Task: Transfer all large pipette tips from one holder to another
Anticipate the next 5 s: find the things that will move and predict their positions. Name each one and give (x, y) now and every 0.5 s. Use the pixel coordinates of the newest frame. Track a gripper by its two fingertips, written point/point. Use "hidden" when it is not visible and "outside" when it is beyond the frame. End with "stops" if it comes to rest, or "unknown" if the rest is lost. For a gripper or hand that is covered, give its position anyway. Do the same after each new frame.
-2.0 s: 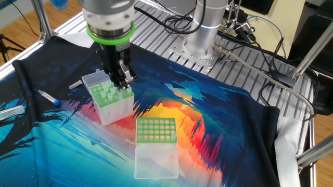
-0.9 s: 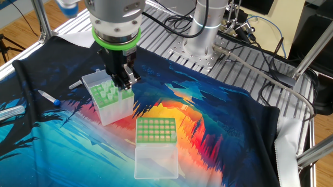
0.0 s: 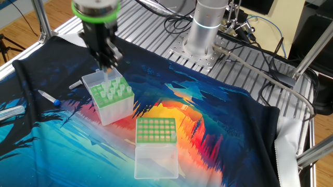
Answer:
clear large pipette tip: (106, 80) (100, 77) (92, 72) (92, 73) (91, 73) (91, 72) (91, 73) (92, 74) (93, 77) (93, 78) (93, 86)
gripper: (103, 67)/(101, 65) (92, 61)/(89, 59) (89, 60)/(87, 58) (90, 61)/(87, 59) (89, 61)/(86, 59) (89, 60)/(86, 59) (88, 60)/(85, 58) (89, 62)/(86, 61) (90, 66)/(87, 64) (91, 67)/(88, 65) (92, 67)/(87, 64)

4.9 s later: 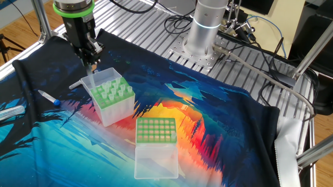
clear large pipette tip: (92, 82) (97, 99) stops
gripper: (90, 67)/(87, 65) (93, 68)/(88, 65) (100, 69)/(100, 69) (119, 75)/(119, 75) (141, 82)/(141, 82) (149, 88)/(149, 88) (149, 91)/(149, 91) stops

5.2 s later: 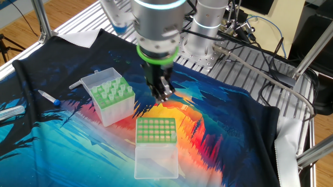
gripper: (153, 94)/(152, 94) (165, 105)/(162, 101) (174, 115)/(171, 110) (179, 126)/(176, 120) (179, 132)/(176, 126) (179, 138)/(175, 130) (179, 141)/(173, 131) (178, 142)/(172, 132) (179, 141)/(173, 130) (177, 138)/(174, 133) (177, 138)/(174, 133)

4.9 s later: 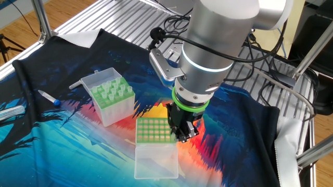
clear large pipette tip: (173, 141) (173, 141) (173, 141) (174, 140) (175, 138) (175, 134) (175, 125) (173, 116) (166, 110) (147, 110) (134, 112)
gripper: (177, 138)/(174, 133) (177, 139)/(173, 133) (176, 138)/(172, 133) (175, 137)/(173, 135) (176, 135)/(174, 132) (178, 126)/(176, 123) (178, 114)/(176, 111) (175, 104)/(173, 101) (166, 100)/(164, 97) (148, 99)/(146, 96) (132, 100)/(130, 98)

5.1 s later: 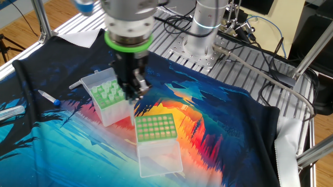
clear large pipette tip: (132, 112) (125, 111) (122, 111) (122, 111) (121, 109) (120, 106) (111, 96) (103, 92) (96, 90) (97, 89) (98, 88)
gripper: (127, 101)/(125, 98) (120, 98)/(117, 96) (120, 98)/(117, 96) (119, 99)/(117, 96) (120, 98)/(118, 96) (116, 94)/(113, 92) (106, 83)/(103, 81) (95, 78)/(92, 76) (91, 77)/(88, 75) (94, 77)/(91, 75) (94, 75)/(91, 74)

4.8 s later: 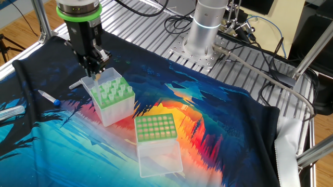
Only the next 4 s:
clear large pipette tip: (98, 89) (99, 88) (100, 87) (100, 91) (101, 94) (101, 98) (102, 100) (103, 102) (103, 104)
gripper: (93, 77)/(91, 75) (94, 75)/(92, 74) (96, 76)/(94, 74) (96, 78)/(94, 76) (98, 82)/(95, 80) (99, 86)/(96, 85) (99, 88)/(96, 86) (102, 87)/(97, 84) (119, 81)/(119, 80)

